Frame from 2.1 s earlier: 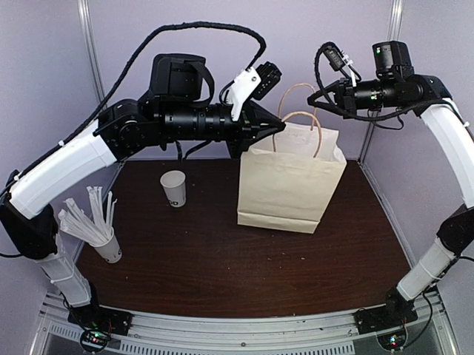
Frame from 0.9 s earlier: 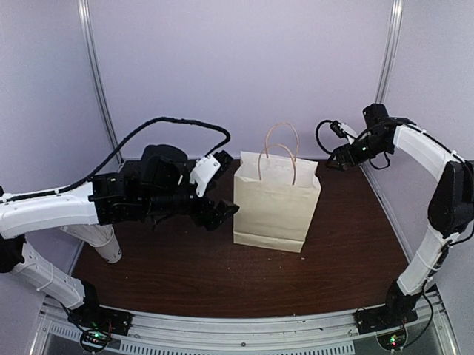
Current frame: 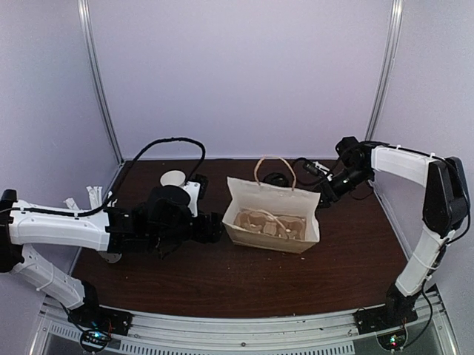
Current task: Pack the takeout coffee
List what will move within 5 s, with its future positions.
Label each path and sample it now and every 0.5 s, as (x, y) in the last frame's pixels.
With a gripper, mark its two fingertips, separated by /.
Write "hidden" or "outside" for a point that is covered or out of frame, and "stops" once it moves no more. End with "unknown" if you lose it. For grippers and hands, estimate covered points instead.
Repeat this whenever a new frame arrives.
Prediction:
paper bag with handles: (272, 215) (298, 212) (311, 204) (313, 204) (313, 204) (311, 205) (293, 213) (212, 225) (196, 226) stops
robot's left gripper: (205, 215)/(228, 219) (240, 193)/(264, 197) (253, 179)/(276, 182) (249, 169)/(271, 180) (319, 174)/(345, 185) (343, 163)/(346, 164) (309, 156)/(309, 156) (221, 169)/(221, 169) (190, 164)/(202, 173) (172, 160)/(190, 172) (164, 157)/(182, 168)
robot's right gripper: (305, 208)/(312, 203) (304, 204)/(312, 201) (308, 190)/(318, 190) (331, 190)/(341, 193) (348, 183)/(358, 186) (347, 185)/(356, 189) (347, 183)/(356, 187) (335, 185)/(344, 186) (286, 170)/(296, 160) (278, 181)/(286, 169) (271, 186)/(278, 175)

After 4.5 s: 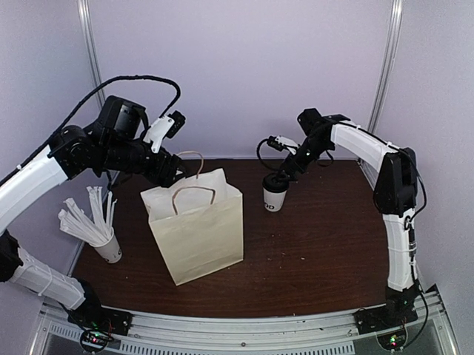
paper bag with handles: (196, 226) (196, 226) (196, 226) (196, 226) (196, 226) (196, 226) (196, 226) (201, 227) (209, 223) (214, 215) (212, 216)
white coffee cup with black lid: (275, 192) (275, 192) (276, 192) (283, 178) (293, 160) (283, 152) (256, 155) (232, 167) (229, 176) (233, 178) hidden
robot's left gripper: (171, 160)/(189, 171) (163, 157)/(181, 168) (162, 157)/(180, 168) (159, 155)/(178, 166) (156, 161)/(176, 175) (163, 169)/(181, 183) (181, 177)/(183, 179) (190, 182)/(191, 182) (203, 178)/(203, 178) (206, 163)/(206, 164) (201, 163)/(214, 178)
robot's right gripper: (277, 181)/(285, 169) (271, 186)/(278, 175) (272, 186)/(280, 175) (277, 187)/(284, 177) (296, 155)/(304, 141) (291, 155)/(294, 139) (273, 138)/(272, 118) (241, 171)/(239, 145) (236, 183)/(234, 154) (238, 192)/(237, 164) (237, 227)/(233, 198)

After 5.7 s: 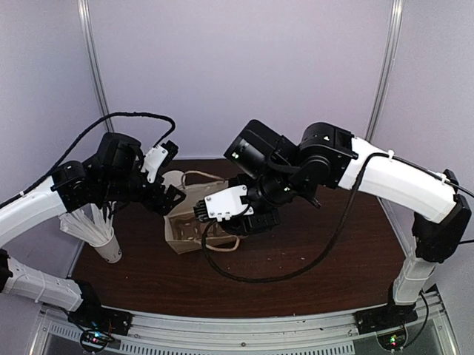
paper bag with handles: (210, 217) (217, 228) (222, 236) (220, 231) (219, 226) (221, 230) (224, 234) (224, 236) (221, 227) (220, 226) (218, 224)
brown cardboard cup carrier: (201, 229) (210, 234) (216, 239) (213, 240) (211, 238) stops
robot's left gripper: (163, 180)/(184, 196) (161, 171)/(180, 189) (167, 186)/(189, 198) (169, 191)/(191, 203) (166, 189)/(187, 200) (168, 188)/(188, 200) (166, 184)/(187, 197) (168, 183)/(189, 195) (174, 178)/(194, 190) (176, 180)/(197, 192) (178, 179)/(198, 191)
robot's right gripper: (239, 230)/(232, 201) (234, 235)/(226, 206) (248, 243)/(238, 216) (230, 232)/(224, 205) (226, 225)/(224, 200) (222, 230)/(221, 207) (229, 238)/(227, 215) (231, 240)/(228, 217) (228, 232)/(226, 208) stops

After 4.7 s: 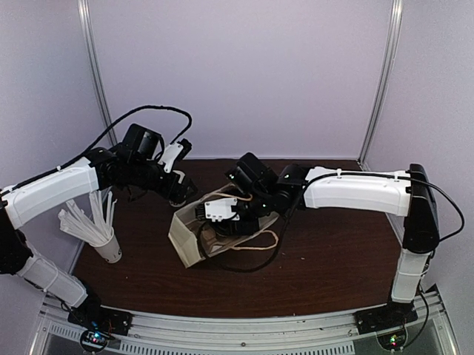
paper bag with handles: (220, 226) (218, 224) (213, 221) (209, 217) (207, 215) (205, 212) (212, 211) (220, 211) (224, 210) (242, 243) (272, 302)
white coffee cup with black lid: (224, 227) hidden hidden hidden hidden hidden hidden hidden hidden hidden (274, 296)
brown cardboard cup carrier: (215, 237) (212, 235) (210, 235) hidden hidden hidden hidden hidden hidden hidden (248, 305)
robot's left gripper: (176, 180)/(196, 192) (177, 171)/(196, 183) (173, 164)/(192, 178) (161, 157)/(182, 171) (158, 163)/(179, 175) (161, 167)/(182, 177) (166, 170)/(186, 179) (175, 171)/(189, 178) (185, 172)/(194, 176) (186, 163)/(200, 168) (182, 141)/(198, 148)
robot's right gripper: (227, 230)/(225, 207) (225, 230)/(224, 207) (221, 229)/(220, 207) (220, 226)/(221, 206) (216, 221)/(218, 202) (214, 221)/(217, 203) (214, 225)/(219, 198) (219, 226)/(225, 199) (218, 222)/(224, 193) (217, 185)/(224, 151) (225, 169)/(232, 135)

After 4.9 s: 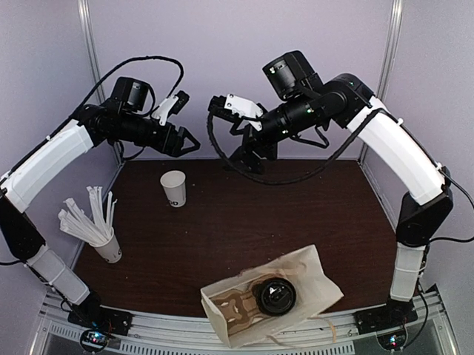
paper bag with handles: (270, 297) (281, 337) (281, 337) (281, 337) (281, 337) (281, 337) (282, 337) (282, 336) (283, 335) (284, 327) (276, 313)
white coffee cup with black lid: (274, 296) hidden hidden hidden hidden hidden hidden hidden hidden hidden (284, 311)
brown cardboard cup carrier: (248, 305) hidden hidden hidden hidden hidden hidden hidden hidden hidden (259, 321)
robot's left gripper: (183, 140)/(199, 147) (176, 146)/(188, 156) (175, 173)/(190, 187) (206, 211)/(211, 233) (249, 295)/(246, 325) (255, 292)/(261, 318) (249, 290)/(256, 307) (255, 293)/(261, 311) (254, 295)/(261, 312) (242, 282)/(250, 296) (237, 274)/(245, 286)
robot's right gripper: (225, 168)/(232, 134) (231, 171)/(239, 138) (272, 159)/(282, 129) (326, 213)/(330, 184) (340, 263)/(330, 232) (334, 283)/(319, 254) (335, 281)/(320, 250) (333, 279)/(318, 249) (333, 279)/(318, 249) (349, 281)/(328, 249) (356, 285)/(330, 252)

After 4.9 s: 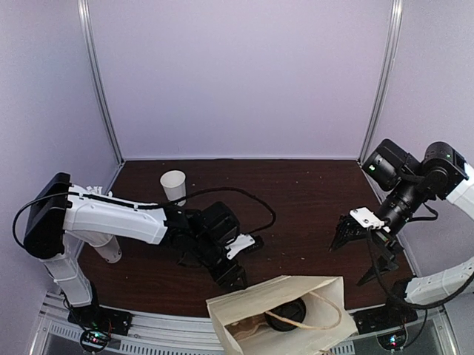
paper bag with handles: (280, 319) (248, 273) (252, 277) stops
white coffee cup with black lid: (284, 311) hidden (267, 284) stops
white paper-wrapped straw: (109, 222) (109, 222) (109, 222) (109, 222) (109, 222) (109, 222) (109, 217) (103, 177) (146, 170) (164, 195) (218, 278)
robot's left gripper: (238, 275)/(246, 288) (232, 264)/(241, 275) (219, 249)/(228, 261) (132, 194)/(146, 199) (115, 206)/(128, 209) (106, 197)/(118, 200) (117, 203)/(117, 203) (90, 145)/(90, 145) (119, 135)/(119, 135) (123, 144)/(122, 144) (197, 198)/(196, 221)
robot's right gripper: (357, 285)/(331, 253) (340, 279)/(316, 247) (335, 274)/(312, 241) (326, 261)/(311, 232) (322, 260)/(307, 232) (318, 260)/(304, 232) (318, 260)/(304, 232) (315, 259)/(302, 233) (313, 248)/(301, 223) (308, 244)/(297, 221) (308, 243)/(298, 219)

